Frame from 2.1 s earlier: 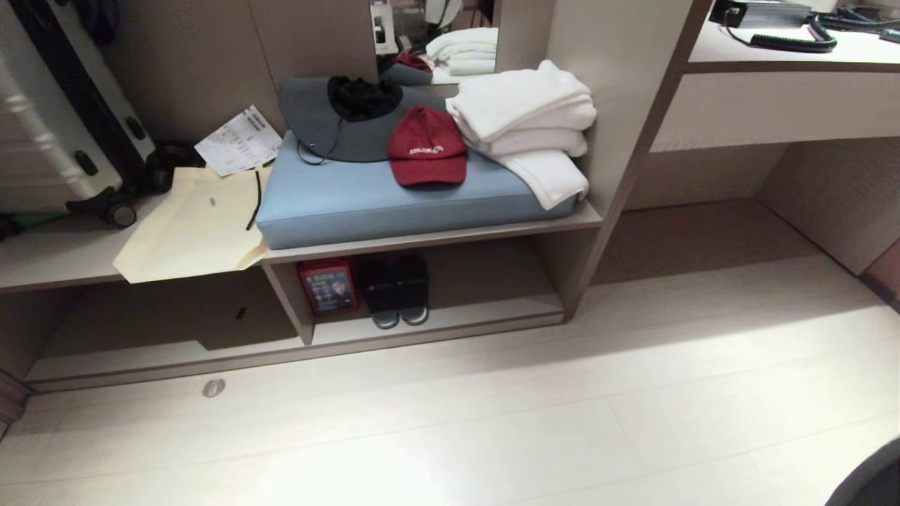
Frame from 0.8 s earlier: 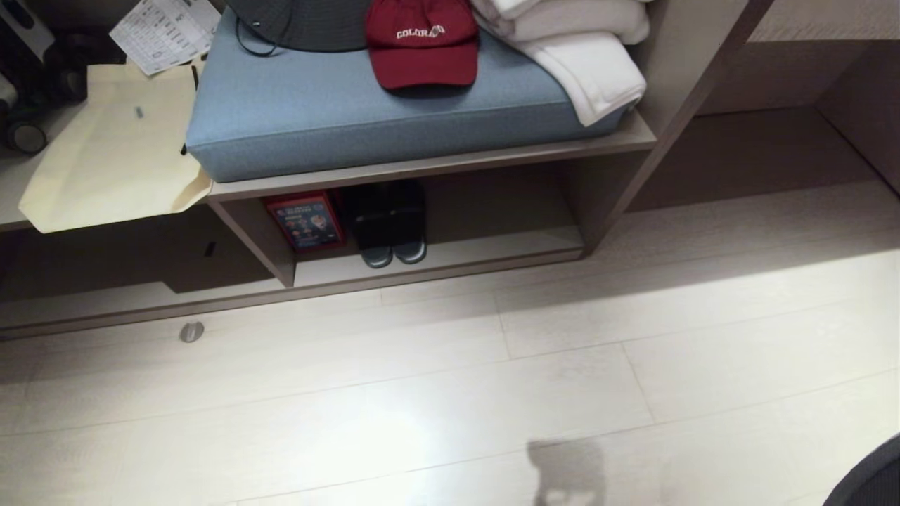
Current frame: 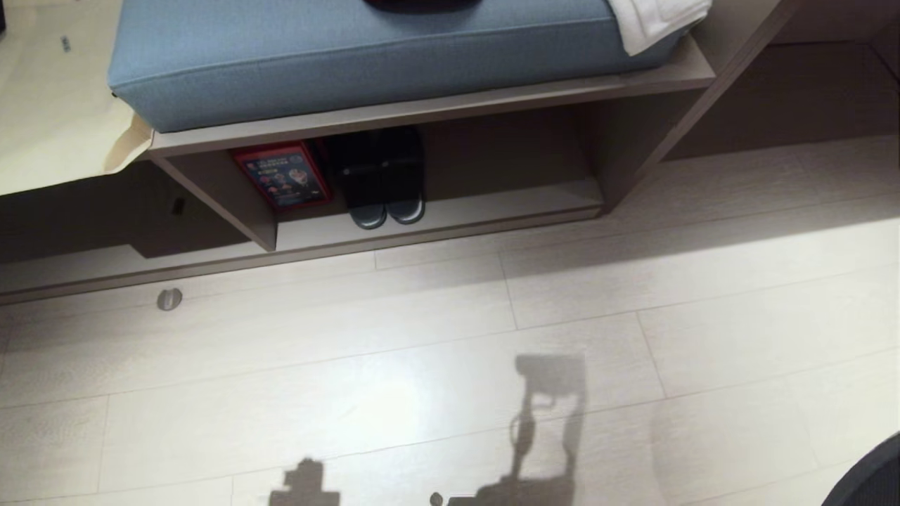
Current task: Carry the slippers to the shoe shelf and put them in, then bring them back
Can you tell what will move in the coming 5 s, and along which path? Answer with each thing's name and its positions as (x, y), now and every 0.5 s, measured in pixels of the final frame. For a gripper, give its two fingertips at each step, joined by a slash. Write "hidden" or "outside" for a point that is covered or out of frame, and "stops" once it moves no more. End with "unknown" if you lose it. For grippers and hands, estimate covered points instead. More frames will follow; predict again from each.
pair of dark slippers: (876, 482) (876, 481) (876, 481) (876, 481) (876, 481) (876, 481) (878, 482) (881, 484) (885, 486) (882, 429) (839, 242)
robot's right gripper: outside outside outside outside outside outside outside outside outside outside (853, 207)/(857, 206)

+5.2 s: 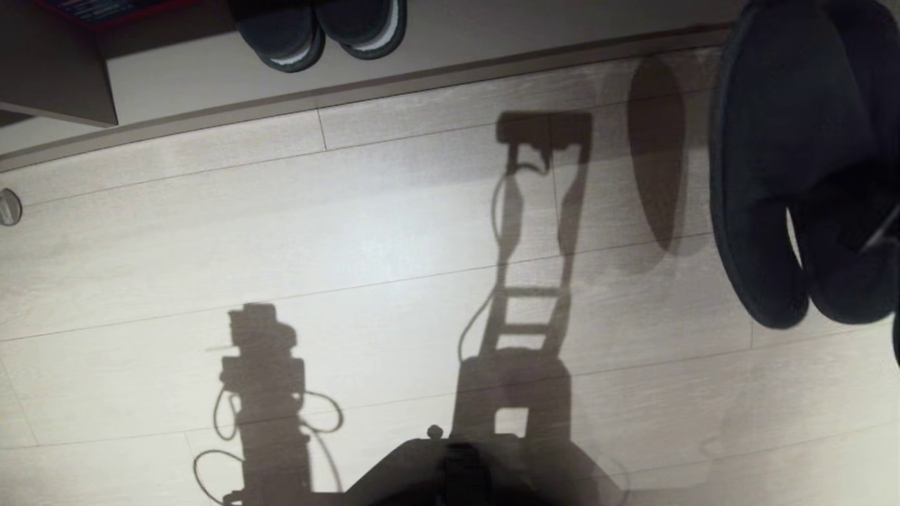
pair of dark slippers: (816, 155) (758, 57) (731, 28) (721, 24) (713, 28) (707, 31) (701, 39) (696, 50) (688, 56) stops
robot's right gripper: (807, 146)/(810, 145) (764, 1)/(768, 1) outside outside outside outside outside outside (671, 24)/(741, 5) (682, 38)/(759, 14) (725, 108)/(791, 81)

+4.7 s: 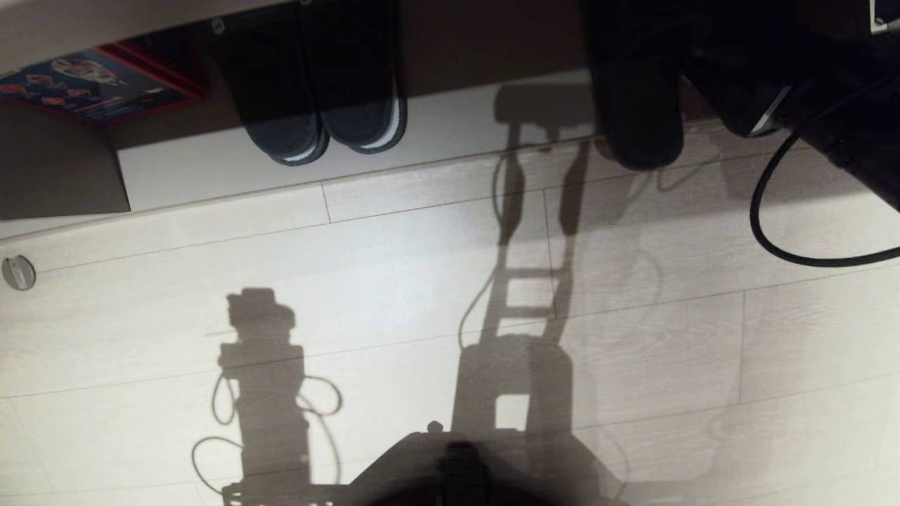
robot's right gripper: (688, 53)/(769, 25) (772, 128)/(822, 105) outside outside outside outside outside outside (871, 172)/(893, 166) (725, 86)/(792, 65) (683, 34)/(769, 7)

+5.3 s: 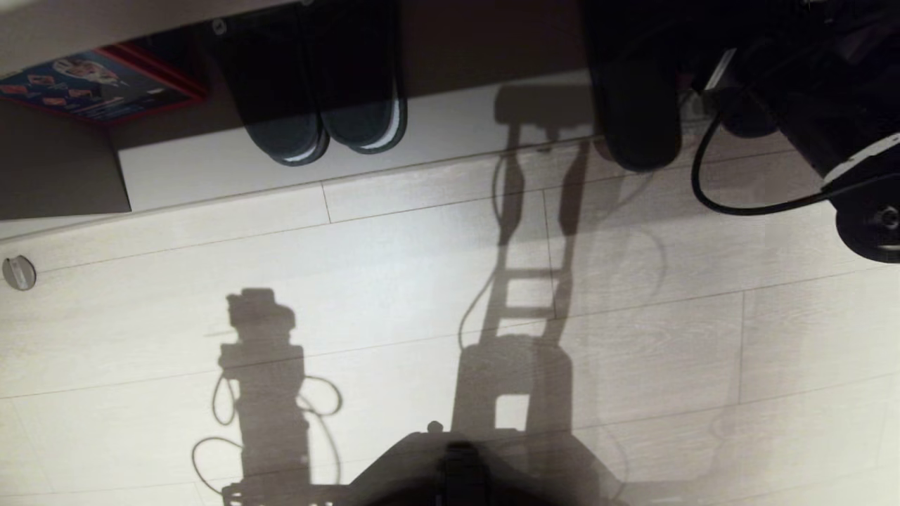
pair of dark slippers: (685, 59) (689, 64) (694, 69) (697, 73) hidden hidden hidden hidden (854, 485) stops
robot's right gripper: (666, 12)/outside outside outside (696, 18)/(699, 17) (851, 124)/(855, 123) outside outside outside stops

